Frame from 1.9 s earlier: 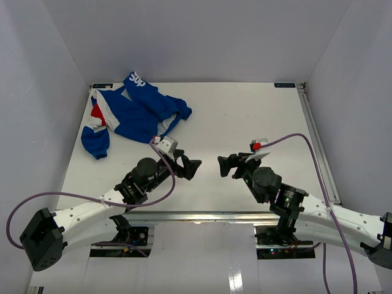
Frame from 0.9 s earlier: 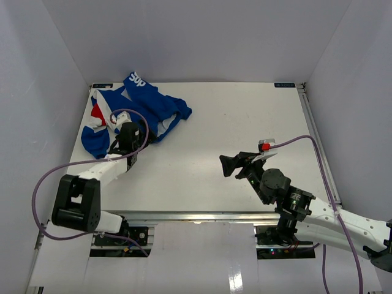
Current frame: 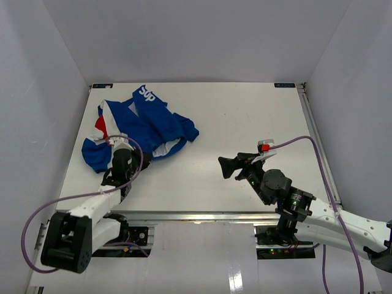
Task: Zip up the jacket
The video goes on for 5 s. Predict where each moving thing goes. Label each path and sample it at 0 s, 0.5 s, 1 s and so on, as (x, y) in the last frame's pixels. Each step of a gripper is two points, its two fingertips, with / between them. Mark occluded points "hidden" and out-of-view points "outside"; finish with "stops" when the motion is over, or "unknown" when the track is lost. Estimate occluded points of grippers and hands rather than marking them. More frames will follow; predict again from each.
blue, white and red jacket: (138, 130) (140, 134) (140, 134) (145, 135) (171, 146) (182, 151) (181, 151) (181, 152) (179, 152) (177, 153) (177, 156)
robot's left gripper: (151, 155)/(151, 155) (142, 157)/(154, 149) (151, 161)/(151, 161) (149, 164)/(149, 164) (153, 160)/(163, 154) (159, 155)/(160, 155) (160, 150)/(171, 148) (175, 165)/(184, 165) (162, 168)/(162, 168) (148, 173)/(157, 169) (178, 161)/(187, 163)
robot's right gripper: (219, 157)/(237, 153) (186, 139)/(205, 133) (181, 142)/(197, 137) (194, 143)/(194, 142) (225, 175)/(226, 175) (225, 170)/(233, 170) (216, 162)/(226, 160) (208, 163)/(218, 161) (205, 162)/(214, 159) (204, 162)/(206, 161) (209, 162)/(209, 162)

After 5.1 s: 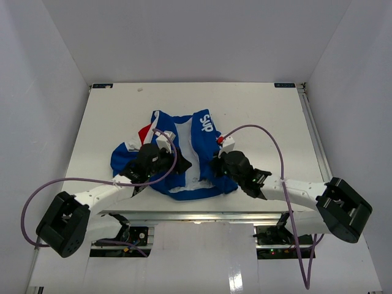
robot's left gripper: (182, 161)/(191, 164) (190, 162)/(196, 168) (190, 168)/(196, 172) (187, 168)/(193, 172) (179, 162)/(186, 165) (183, 168)/(189, 171) (193, 175)/(198, 176) (201, 176)/(205, 177) (204, 178)/(207, 179) stops
robot's right gripper: (208, 162)/(208, 162) (206, 167)/(206, 167) (223, 172)/(228, 171) (200, 164)/(204, 162) (204, 183)/(211, 181) (209, 186)/(217, 183) stops

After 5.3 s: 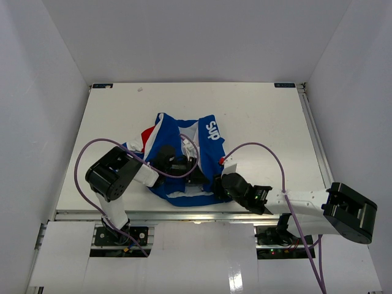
robot's left gripper: (207, 180)/(209, 182) (209, 180)/(209, 180) (209, 175)/(209, 175) (208, 176)/(208, 176) (208, 175)/(208, 175) (208, 175)/(208, 175) (208, 175)/(208, 176) (206, 176)/(207, 178) (202, 181)/(204, 185) (202, 184)/(204, 187) (194, 178)/(198, 180)
robot's right gripper: (211, 187)/(218, 184) (209, 183)/(217, 180) (205, 185)/(212, 180) (205, 184)/(210, 181) (202, 182)/(206, 179) (203, 181)/(205, 178) (204, 179)/(204, 179) (204, 181)/(204, 181) (204, 179)/(204, 179) (205, 176)/(205, 176) (210, 174)/(210, 174)

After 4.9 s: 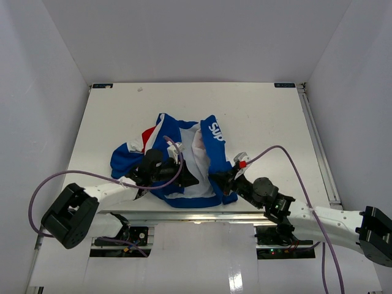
blue, white and red jacket: (178, 162) (178, 164) (178, 164) (178, 164) (178, 164) (178, 164) (178, 164) (178, 165) (179, 168) (179, 172) (180, 175)
robot's left gripper: (195, 179)/(199, 181) (172, 172)/(182, 172) (167, 181)/(176, 180) (171, 182)/(181, 182) (174, 187)/(183, 188) (176, 188)/(182, 189) (179, 189)/(179, 189) (186, 176)/(186, 176) (193, 175)/(193, 175) (189, 178)/(189, 178) (189, 176)/(189, 176)
robot's right gripper: (210, 174)/(210, 174) (212, 174)/(212, 174) (213, 175)/(213, 175) (214, 175)/(214, 175) (215, 175)/(215, 175) (216, 176)/(216, 176) (216, 176)/(216, 176) (213, 179)/(213, 179) (207, 180)/(207, 180) (200, 184)/(200, 184) (196, 186)/(196, 186)

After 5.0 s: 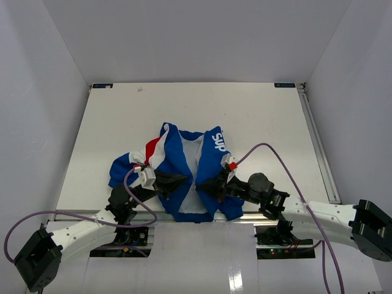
robot's left gripper: (189, 176)/(189, 176) (189, 176)/(189, 176) (189, 178)/(189, 178) (190, 179)/(190, 179) (190, 179)/(190, 179) (190, 179)/(190, 179) (190, 179)/(190, 179) (190, 178)/(190, 178) (190, 179)/(190, 179) (191, 182)/(191, 182) (192, 184)/(192, 184)

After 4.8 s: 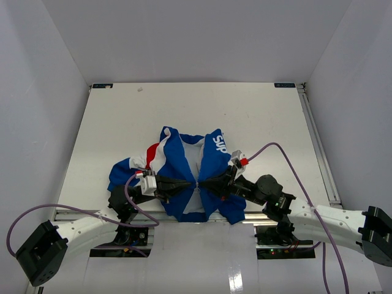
robot's left gripper: (192, 183)/(192, 183) (193, 185)/(193, 185) (194, 185)/(194, 188) (195, 189)/(195, 189) (197, 193)/(197, 193) (199, 193)/(199, 193) (200, 191)/(200, 191) (195, 187)/(196, 188) stops

